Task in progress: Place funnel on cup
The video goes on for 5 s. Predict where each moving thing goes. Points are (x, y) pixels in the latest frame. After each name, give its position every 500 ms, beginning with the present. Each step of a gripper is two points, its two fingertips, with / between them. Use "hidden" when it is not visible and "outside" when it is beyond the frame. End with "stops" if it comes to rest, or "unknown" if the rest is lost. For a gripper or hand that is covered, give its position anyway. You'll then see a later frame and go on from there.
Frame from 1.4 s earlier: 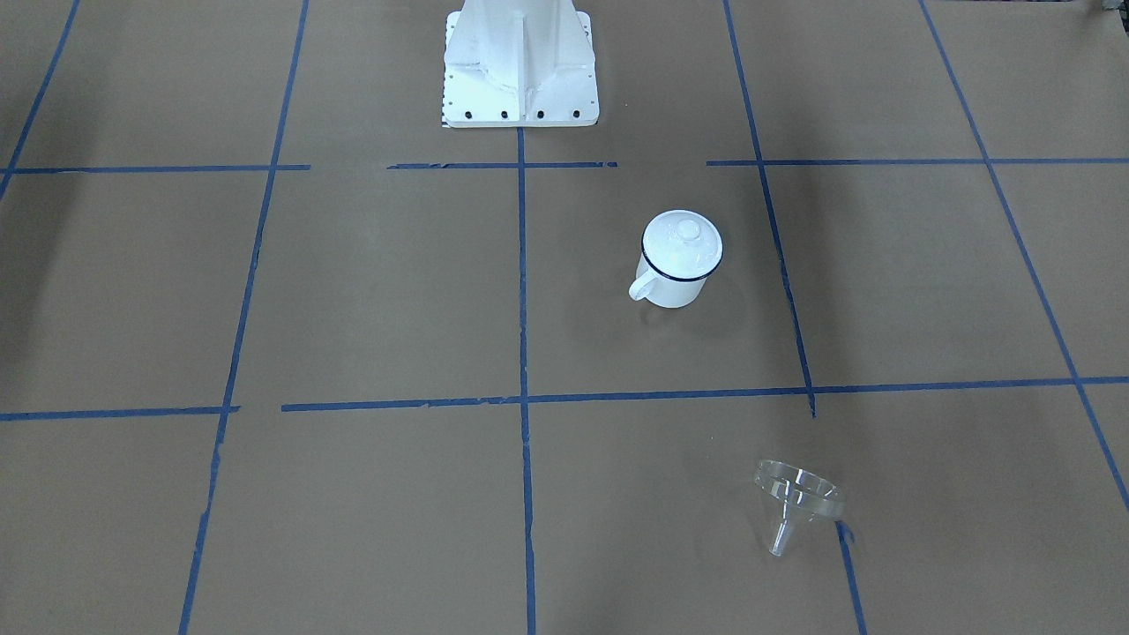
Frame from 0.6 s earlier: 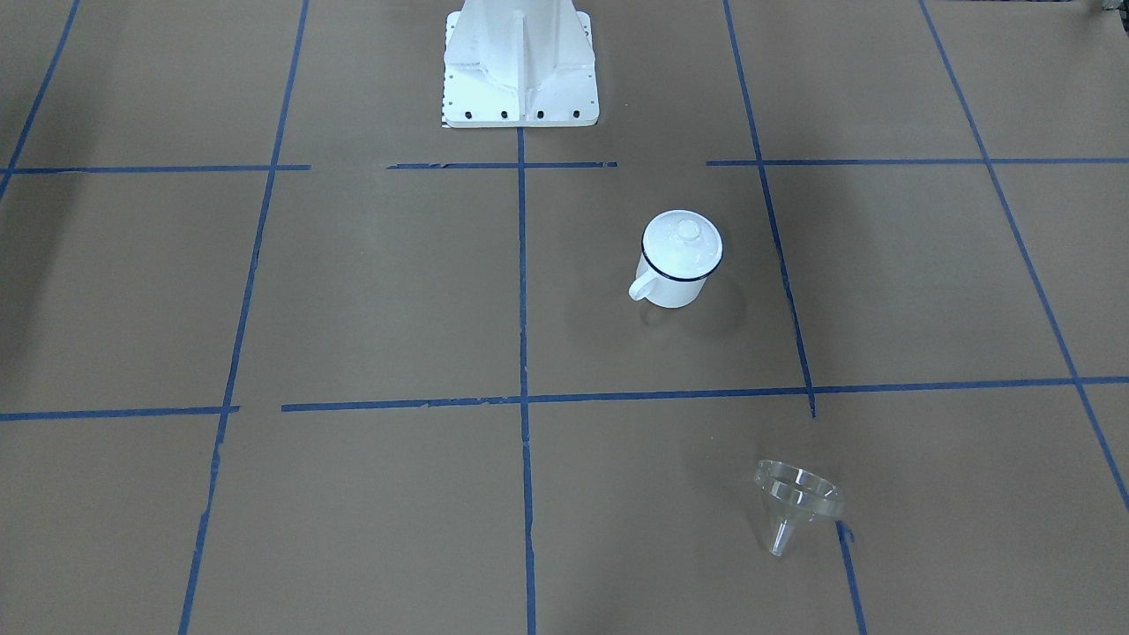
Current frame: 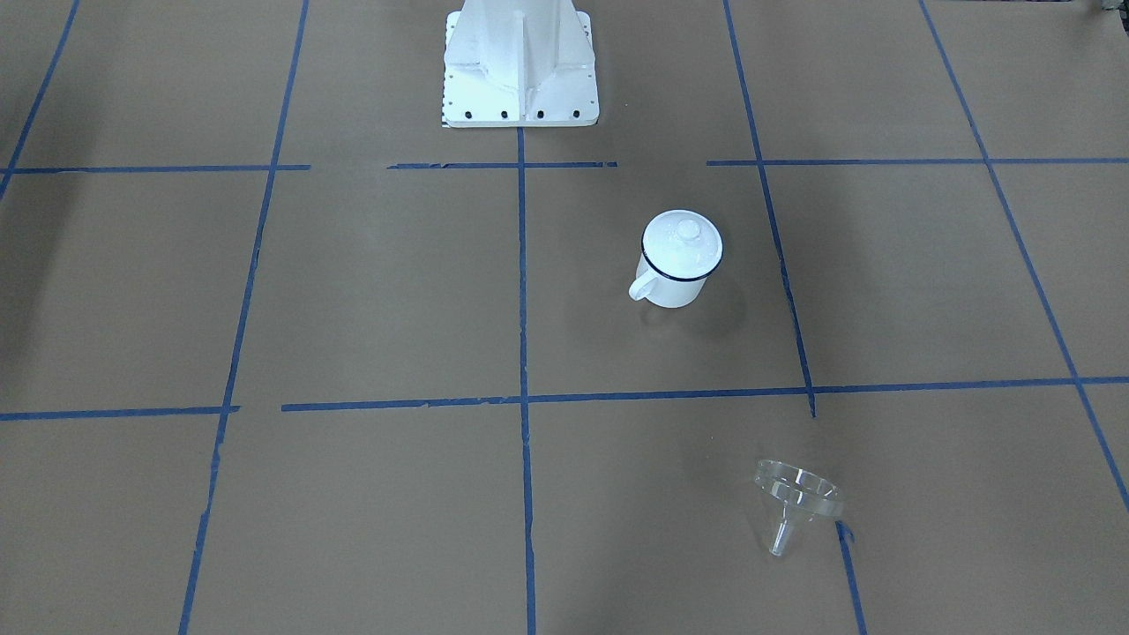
white round lid: (681, 242) (681, 242) (681, 242) (681, 242) (681, 242) (681, 242) (681, 242) (683, 243) (694, 235) (750, 182) (772, 165)
robot's left gripper: outside (1060, 274)/(991, 255) (856, 261)/(791, 261) (746, 241)/(682, 250) (719, 233)/(658, 243) (717, 234)/(659, 244) (713, 232)/(659, 240) (703, 234)/(670, 240) (702, 229)/(679, 234) (749, 180)/(723, 181) (821, 138)/(796, 137)

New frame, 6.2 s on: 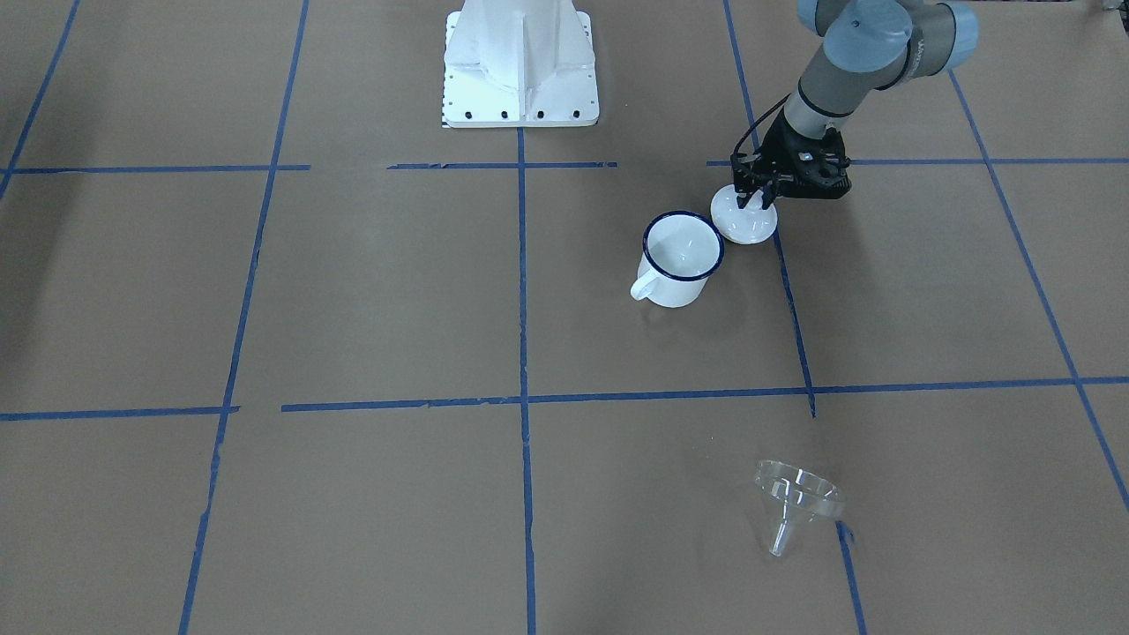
clear funnel: (796, 501) (796, 501) (796, 501) (796, 501) (796, 501) (796, 501) (796, 501) (798, 500) (800, 499) (781, 417) (749, 281)
robot's left gripper: (760, 209)/(740, 209) (760, 208)/(733, 207) (807, 221)/(754, 225) (828, 275)/(792, 291) (805, 394)/(794, 421) (807, 466)/(801, 499) (801, 489)/(796, 521) (814, 521)/(814, 524) (815, 517)/(815, 518) (773, 439)/(773, 440) (728, 271)/(727, 272)

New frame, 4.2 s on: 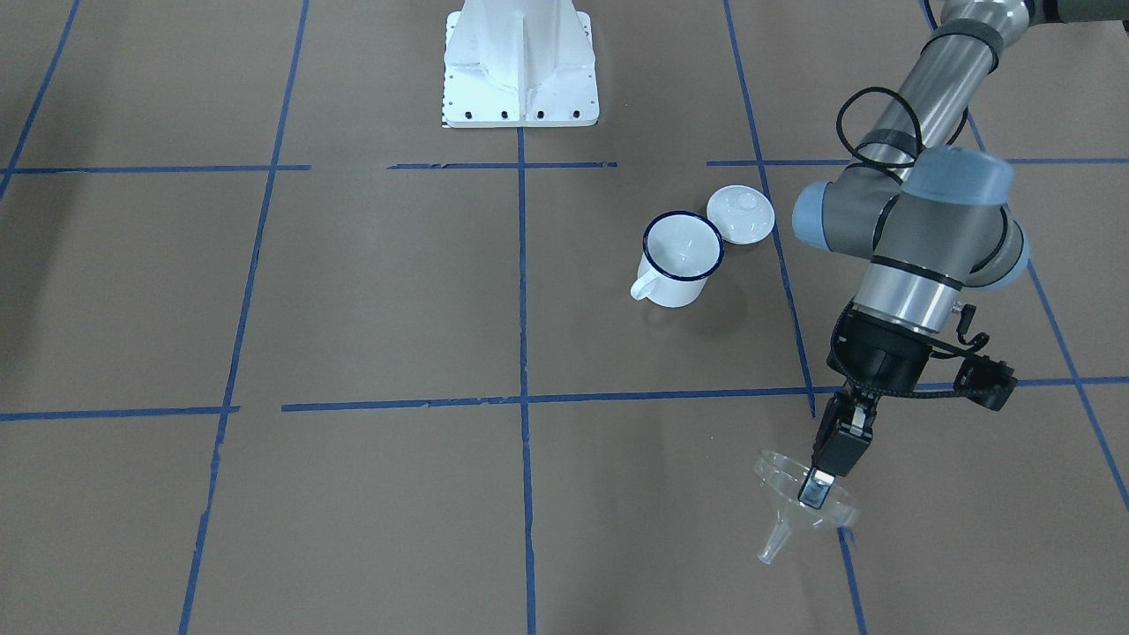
clear funnel: (801, 499) (769, 363) (736, 227) (716, 175) (709, 211) (702, 247) (694, 246) (686, 243) stops
robot's left gripper: (805, 498)/(805, 499) (749, 375)/(748, 376) (707, 207)/(706, 208) (678, 178)/(676, 179) (674, 220)/(672, 221) (670, 262)/(668, 263) (663, 263)/(661, 264) (656, 258)/(654, 259) (658, 258)/(656, 259) (669, 250)/(645, 263) (751, 223)/(686, 238)

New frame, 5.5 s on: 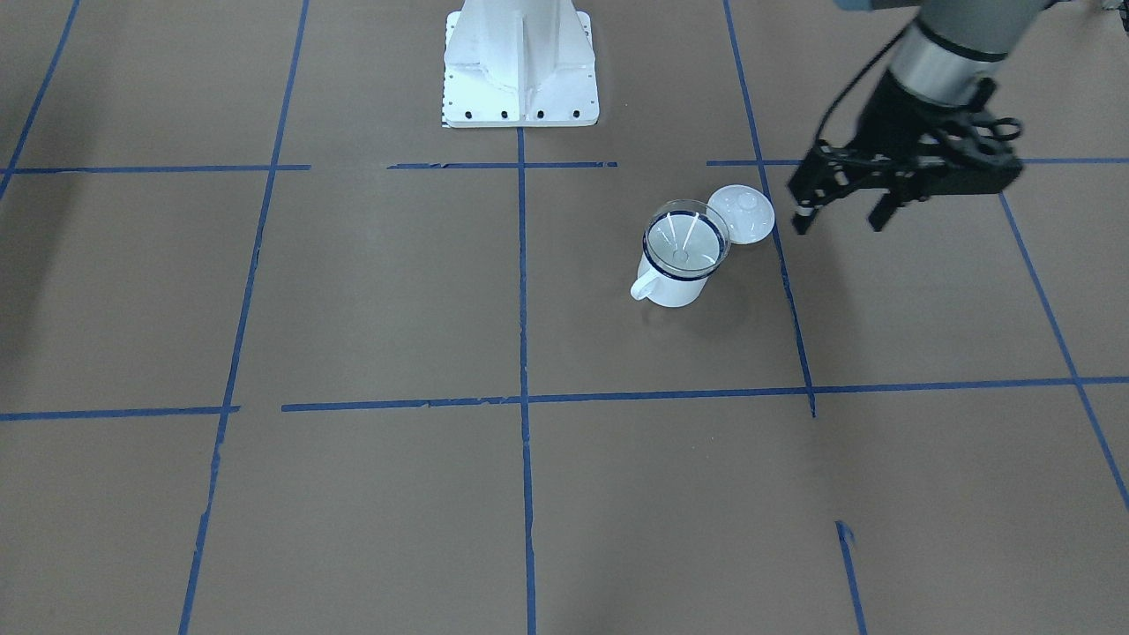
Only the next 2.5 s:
robot's left gripper: (966, 238)/(895, 234) outside outside outside stops

